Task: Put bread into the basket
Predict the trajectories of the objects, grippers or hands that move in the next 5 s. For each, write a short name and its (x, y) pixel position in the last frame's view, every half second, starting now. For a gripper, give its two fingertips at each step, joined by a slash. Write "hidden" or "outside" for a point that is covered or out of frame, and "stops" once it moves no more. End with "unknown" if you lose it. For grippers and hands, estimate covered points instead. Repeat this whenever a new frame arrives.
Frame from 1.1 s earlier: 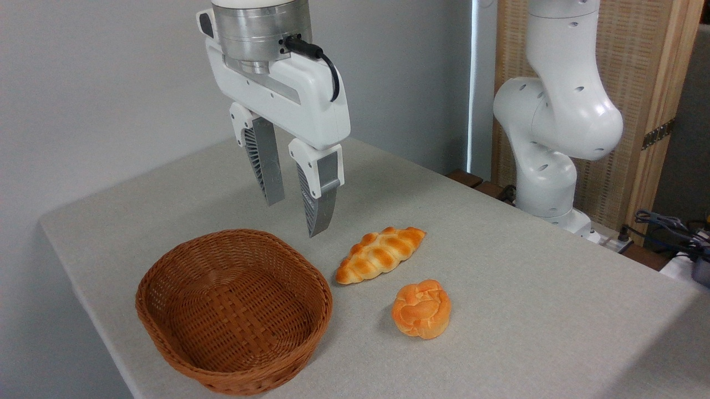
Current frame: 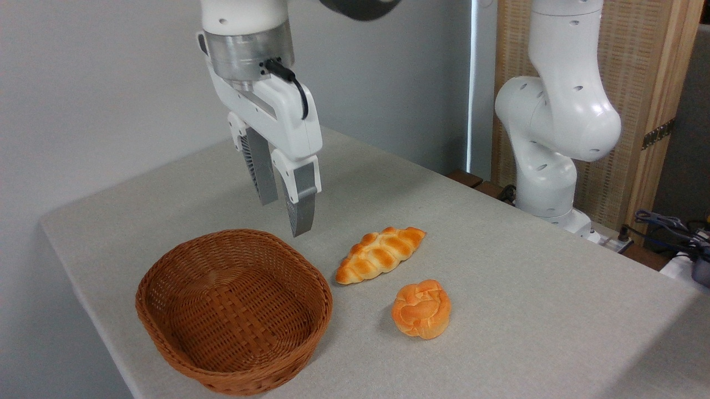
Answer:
long braided bread: (379, 255) (379, 255) (379, 255) (379, 255) (379, 255) (379, 255) (379, 255) (379, 255) (370, 247) (346, 227) (322, 207)
robot gripper: (270, 202)/(302, 234) (321, 208)/(354, 236) (355, 219)/(393, 243) (360, 225)/(395, 247) (364, 231)/(397, 252) (368, 237)/(398, 257) (370, 241)/(398, 261) (373, 244)/(395, 259) (367, 239)/(382, 247) (343, 217)/(358, 225) (319, 196)/(334, 203)

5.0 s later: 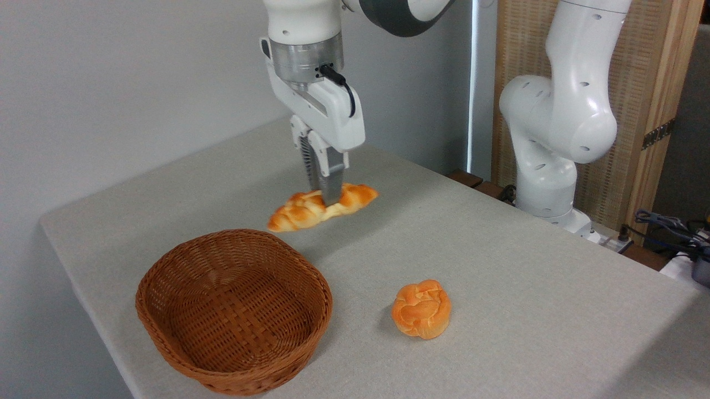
long braided bread: (322, 207) (247, 215) (215, 225) (209, 230) (215, 245) (230, 279) (243, 306) stops
robot gripper: (319, 196)/(334, 203) (250, 204)/(263, 215) (218, 214)/(231, 227) (212, 216)/(228, 234) (209, 213)/(230, 239) (209, 210)/(232, 243) (216, 207)/(243, 243) (254, 197)/(290, 232) (248, 189)/(287, 216) (243, 183)/(282, 209) (259, 185)/(295, 211)

